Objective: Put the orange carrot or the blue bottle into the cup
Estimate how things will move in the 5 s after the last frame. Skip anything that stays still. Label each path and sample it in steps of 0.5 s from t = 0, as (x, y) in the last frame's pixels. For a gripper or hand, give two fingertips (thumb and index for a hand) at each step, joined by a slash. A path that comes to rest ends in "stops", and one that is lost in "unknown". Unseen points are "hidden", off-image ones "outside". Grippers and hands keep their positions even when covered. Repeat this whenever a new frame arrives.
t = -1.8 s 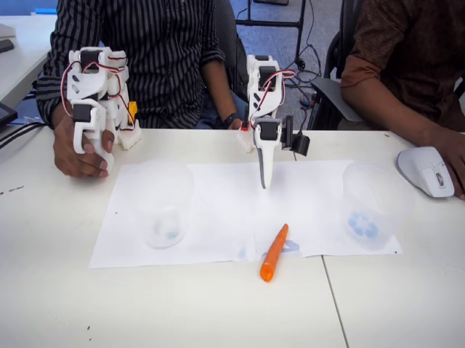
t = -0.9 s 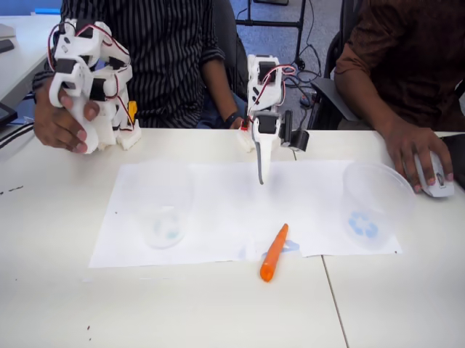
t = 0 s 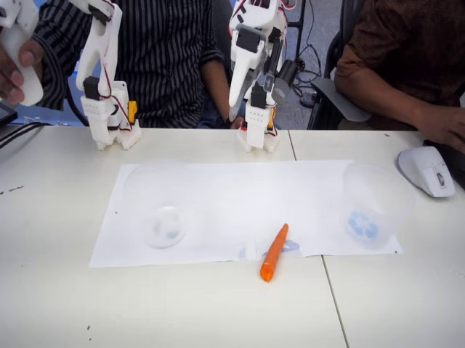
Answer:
robot gripper: (232, 120)/(232, 107) (220, 151)/(222, 146) (219, 157)/(221, 152) (238, 171)/(254, 169) (253, 193)/(273, 196) (259, 216)/(279, 225) (260, 225)/(278, 236) (263, 225)/(279, 235) (255, 233)/(268, 246) (251, 238)/(265, 252) (254, 237)/(272, 250)
hand on the left: (26, 63)/(20, 83) (23, 70)/(1, 91) outside (46, 96)/(20, 98) (57, 115)/(35, 124) (68, 140)/(49, 155) (71, 152)/(53, 163) (61, 149)/(37, 154) (49, 148)/(19, 153) (50, 156)/(22, 164) (56, 166)/(33, 176)
hand on the right: (439, 143)/(464, 153) (398, 175)/(415, 187) (398, 175)/(416, 189) (398, 175)/(416, 189) (401, 176)/(417, 189) (402, 177)/(417, 189) (399, 175)/(417, 190) stops

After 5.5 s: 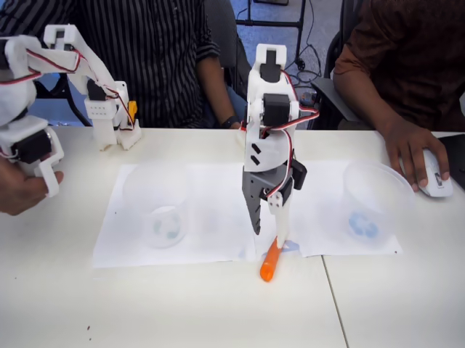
robot gripper: (257, 235)/(280, 247) (258, 239)/(287, 254) (258, 244)/(292, 261) (257, 252)/(289, 268) (256, 257)/(287, 274) (256, 261)/(286, 278) (256, 263)/(286, 282) (258, 264)/(288, 282) (259, 264)/(285, 281) (258, 264)/(279, 279) (258, 265)/(272, 276)
hand on the left: (62, 175)/(44, 187) (61, 181)/(44, 192) (62, 188)/(44, 198) (64, 201)/(47, 211) (67, 210)/(50, 220) (68, 214)/(52, 224) (69, 217)/(54, 227) (69, 218)/(55, 230) (65, 215)/(51, 228) (58, 209)/(44, 222) (52, 203)/(36, 216)

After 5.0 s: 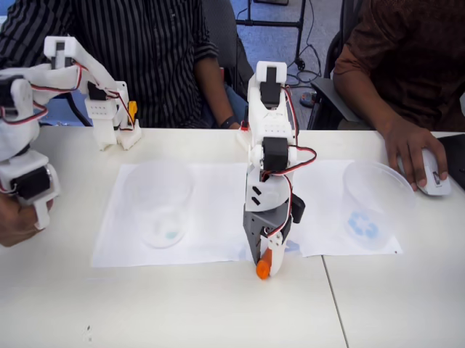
orange carrot: (271, 252) (273, 247) (274, 251) (274, 260) (275, 262) (275, 262) (275, 262) (275, 262) (274, 262) (273, 261) (272, 257)
robot gripper: (258, 265)/(272, 276) (258, 259)/(272, 270) (259, 245)/(273, 255) (262, 226)/(276, 235) (262, 228)/(283, 241) (262, 241)/(287, 257) (260, 258)/(285, 273) (259, 267)/(283, 285) (259, 269)/(279, 287) (259, 268)/(273, 281) (259, 265)/(271, 277)
hand on the left: (52, 203)/(36, 216) (53, 171)/(34, 184) (52, 146)/(34, 156) (48, 126)/(36, 130) (51, 146)/(41, 153) (56, 173)/(47, 185) (60, 190)/(52, 204) (64, 198)/(57, 213) (64, 198)/(55, 213) (63, 195)/(51, 209) (58, 175)/(48, 186)

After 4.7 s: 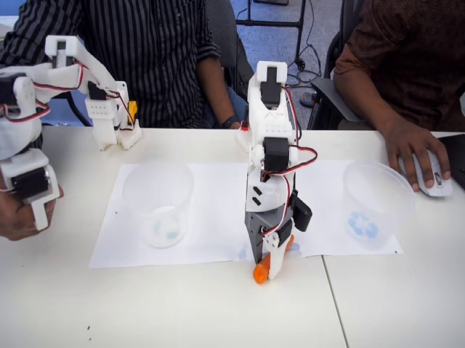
orange carrot: (272, 260) (272, 256) (274, 228) (256, 169) (197, 142) (167, 136) (164, 143) (162, 151) (159, 155) (156, 158) (156, 166)
robot gripper: (259, 267)/(271, 279) (259, 263)/(270, 276) (259, 233)/(272, 245) (239, 168)/(247, 181) (182, 136)/(179, 146) (156, 128)/(147, 134) (154, 135)/(144, 141) (151, 142)/(141, 148) (149, 146)/(139, 152) (147, 149)/(136, 155) (145, 150)/(133, 154)
hand on the left: (62, 193)/(49, 208) (56, 164)/(46, 172) (45, 112)/(33, 113) (15, 57)/(3, 67) outside outside outside outside outside outside outside
hand on the right: (397, 174)/(416, 190) (397, 174)/(416, 190) (397, 174)/(416, 190) (397, 174)/(414, 189) (404, 141)/(427, 139) (401, 171)/(416, 169) (400, 172)/(415, 177) (398, 173)/(415, 185) (397, 174)/(414, 189) stops

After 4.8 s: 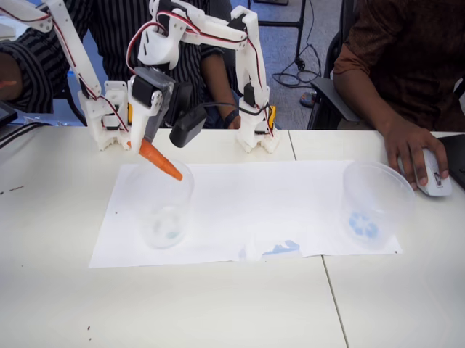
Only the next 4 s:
orange carrot: (155, 159) (158, 178) (161, 196) (162, 200) stops
robot gripper: (145, 149)/(135, 154) (145, 150)/(131, 154) (145, 151)/(127, 155) (164, 148)/(150, 156) (220, 114)/(213, 122) (253, 108)/(255, 107) (269, 134)/(275, 128) (268, 174)/(272, 170) (267, 187)/(271, 184)
hand on the left: outside outside outside (15, 45)/(7, 67) (48, 34)/(25, 23) (80, 54)/(62, 35) (103, 97)/(91, 82) (108, 130)/(93, 120) (120, 140)/(98, 138)
hand on the right: (397, 174)/(415, 189) (397, 174)/(415, 189) (397, 174)/(415, 189) (422, 150)/(449, 168) (425, 151)/(445, 157) (409, 165)/(427, 174) (397, 174)/(415, 189) (434, 140)/(454, 146) (439, 135)/(464, 140)

